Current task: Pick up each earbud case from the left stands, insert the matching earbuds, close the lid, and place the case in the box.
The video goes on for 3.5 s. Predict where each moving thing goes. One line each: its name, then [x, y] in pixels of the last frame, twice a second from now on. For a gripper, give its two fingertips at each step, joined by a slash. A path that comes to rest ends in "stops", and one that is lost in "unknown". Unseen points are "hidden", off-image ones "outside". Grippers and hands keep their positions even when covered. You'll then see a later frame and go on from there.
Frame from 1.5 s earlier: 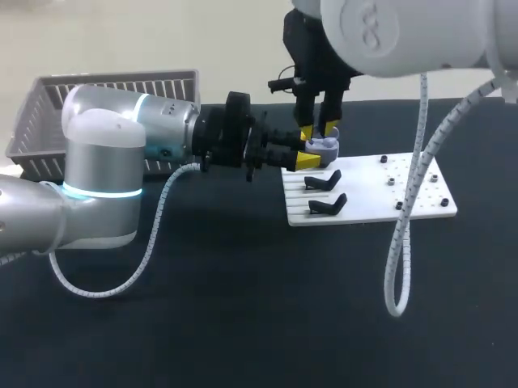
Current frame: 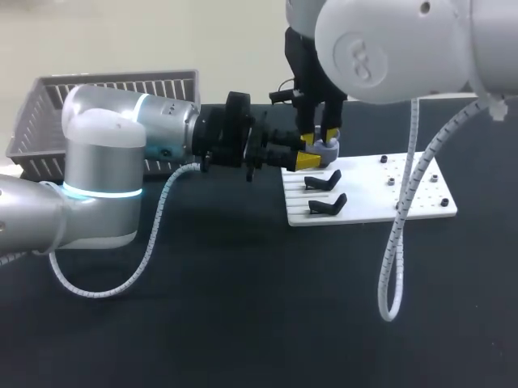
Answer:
purple earbud case: [323, 146] [323, 146] [323, 146] [323, 146] [323, 146] [322, 148] [294, 133] [246, 106]
robot's left gripper: [320, 146]/[318, 159] [320, 146]/[319, 159] [320, 146]/[318, 159] [320, 146]/[318, 159] [320, 146]/[318, 159] [320, 146]/[318, 159] [315, 140]/[314, 152] [260, 102]/[262, 115]
robot's right gripper: [313, 144]/[323, 142] [312, 145]/[324, 143] [306, 114]/[355, 115] [331, 113]/[383, 123] [328, 129]/[381, 138] [326, 132]/[380, 140] [343, 103]/[396, 110] [354, 117]/[409, 122]

